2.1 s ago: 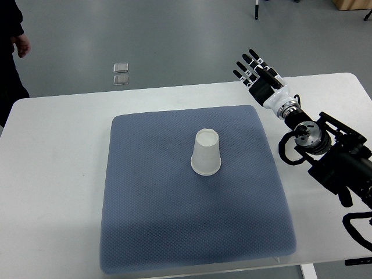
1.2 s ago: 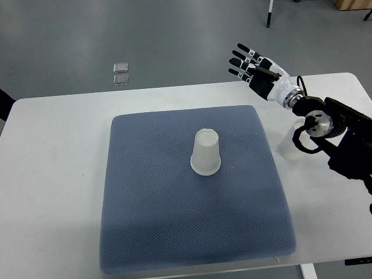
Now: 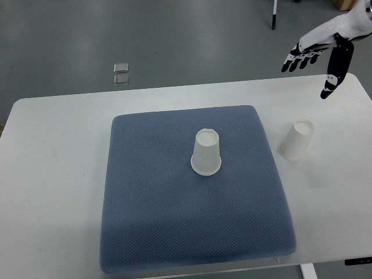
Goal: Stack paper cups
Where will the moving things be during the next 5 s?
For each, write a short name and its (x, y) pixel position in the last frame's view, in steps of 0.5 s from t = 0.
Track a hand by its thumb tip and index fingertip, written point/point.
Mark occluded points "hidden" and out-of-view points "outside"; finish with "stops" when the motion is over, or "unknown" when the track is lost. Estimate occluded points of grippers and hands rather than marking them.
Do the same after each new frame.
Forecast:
white paper cup: (296, 140) (296, 140) (296, 140) (296, 140) (296, 140) (296, 140) (295, 131) (314, 86) (329, 39) (236, 60) (197, 90)
black and white robot hand: (323, 96)/(283, 70) (331, 117)/(298, 90) (318, 127)/(295, 99) (311, 136)/(291, 108) (305, 145)/(287, 116) (302, 144)/(289, 125) (300, 134)/(289, 119) (321, 87)/(305, 73) (339, 40)/(317, 24) (244, 60)/(222, 46) (202, 90)/(182, 76)

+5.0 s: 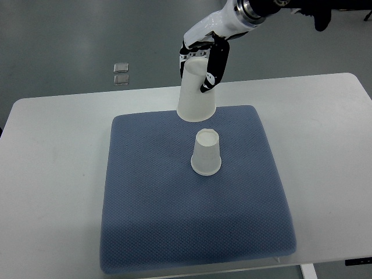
white paper cup: (196, 90) (203, 102) (207, 113) (207, 121) (208, 123) (209, 127) (207, 131) (206, 134) (206, 141) (206, 149) (206, 149)
black and white robot hand: (202, 90)/(182, 76) (209, 102)/(190, 88) (213, 112)/(195, 99) (213, 121)/(196, 108) (213, 123)/(196, 110) (215, 127)/(198, 114) (213, 131)/(196, 118) (212, 135)/(195, 121) (212, 136)/(194, 121) (210, 131)/(192, 113) (207, 96)/(198, 73)

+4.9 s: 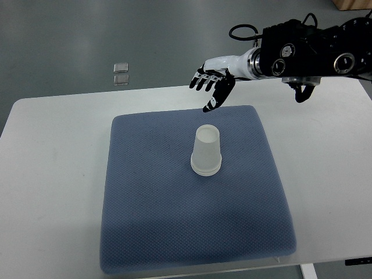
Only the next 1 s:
black and white robot hand: (205, 110)/(191, 87) (216, 35)/(225, 15) (245, 54)/(244, 33)

